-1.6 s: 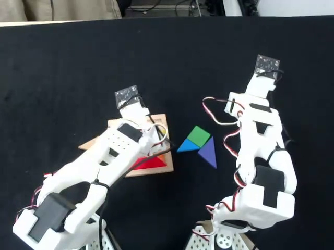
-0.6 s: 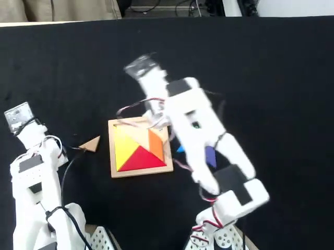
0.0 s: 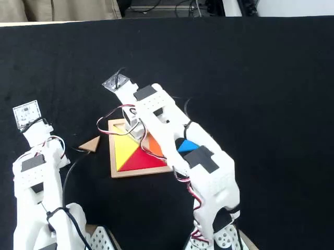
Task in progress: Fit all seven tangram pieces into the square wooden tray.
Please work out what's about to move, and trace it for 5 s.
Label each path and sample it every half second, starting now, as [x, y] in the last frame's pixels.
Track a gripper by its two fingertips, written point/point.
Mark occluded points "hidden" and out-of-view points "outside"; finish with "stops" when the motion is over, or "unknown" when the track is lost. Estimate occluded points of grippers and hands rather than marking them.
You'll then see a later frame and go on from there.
purple triangle: hidden hidden [209, 152] [209, 152] hidden hidden hidden [203, 158] [193, 144] [182, 130] [166, 119]
left gripper: [65, 158]/[58, 160] [65, 158]/[58, 160] [65, 158]/[58, 160] [88, 148]/[66, 154] stops
right gripper: [141, 142]/[147, 139] [166, 135]/[174, 131] [191, 128]/[201, 124] [209, 156]/[221, 151] [200, 157]/[214, 152] [196, 159]/[210, 151] [194, 160]/[208, 152] [197, 161]/[207, 153] [189, 149]/[198, 141] [180, 138]/[189, 130] [166, 129]/[175, 121]

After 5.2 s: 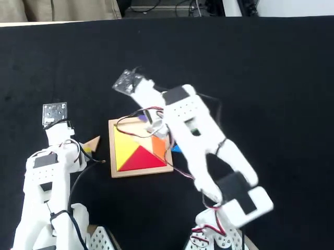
left gripper: [91, 150]/[67, 155] [91, 150]/[68, 155] [92, 151]/[68, 155] [92, 151]/[68, 155] [92, 151]/[68, 155] [92, 151]/[68, 155] [92, 151]/[68, 155] [92, 151]/[68, 155] [91, 150]/[67, 155] [90, 150]/[66, 155] [96, 147]/[73, 147]
right gripper: [153, 131]/[161, 122] [151, 131]/[158, 123] [149, 131]/[156, 123] [150, 128]/[158, 121] [151, 126]/[160, 118] [151, 121]/[162, 115] [154, 120]/[164, 114] [161, 122]/[169, 116] [170, 122]/[179, 116] [188, 131]/[199, 127] [196, 133]/[207, 130]

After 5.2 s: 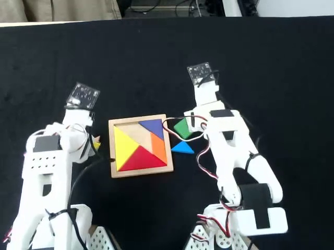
tan wooden triangle: [91, 145] [91, 145] [91, 145] [91, 141] [91, 143] [92, 144] [90, 145] [83, 148] [76, 151] [74, 153] [74, 153]
left gripper: [99, 145]/[77, 143] [85, 146]/[73, 148] [82, 151]/[76, 152] [84, 141]/[77, 142] [85, 127]/[78, 128] [97, 130]/[91, 129] [95, 147]/[89, 142] [86, 154]/[79, 146] [78, 162]/[70, 150] [75, 162]/[68, 150] [77, 159]/[70, 147]

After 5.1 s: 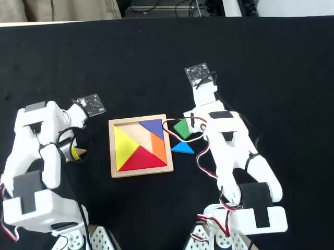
tan wooden triangle: [74, 153] [72, 152] [73, 147] [86, 118] [96, 95] [96, 95] [96, 95] [95, 96] [93, 97] stops
left gripper: [77, 159]/[71, 147] [72, 159]/[67, 146] [75, 155]/[70, 143] [84, 127]/[80, 116] [97, 99]/[89, 94] [113, 80]/[92, 96] [97, 87]/[85, 102] [97, 88]/[87, 102] [96, 89]/[88, 103] [97, 91]/[88, 102] [103, 93]/[87, 97]

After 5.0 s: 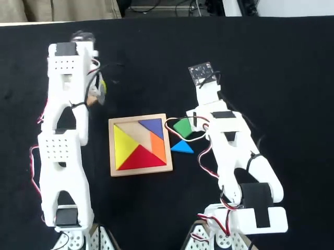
tan wooden triangle: [91, 98] [117, 116] [141, 155] [141, 163] [139, 163] [140, 163] [141, 162] [142, 162] [142, 162] hidden hidden
left gripper: [103, 93]/[87, 97] [115, 128]/[113, 111] [135, 161]/[140, 148] [134, 166]/[139, 155] [129, 162]/[135, 151] [132, 171]/[138, 155] [134, 169]/[139, 155] [133, 160]/[137, 151] [119, 162]/[125, 150] [130, 172]/[132, 162] [132, 168]/[133, 159]
right gripper: [200, 132]/[211, 130] [213, 129]/[224, 128] [234, 126]/[245, 128] stops

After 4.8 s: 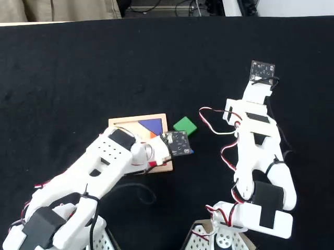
left gripper: [131, 168]/[133, 159] [133, 168]/[134, 159] [134, 165]/[135, 156] [132, 161]/[133, 152] [139, 171]/[140, 162] [138, 169]/[139, 160] [137, 165]/[138, 156] [136, 158]/[136, 149] [139, 151]/[139, 142] [137, 150]/[137, 141] [139, 148]/[139, 139]

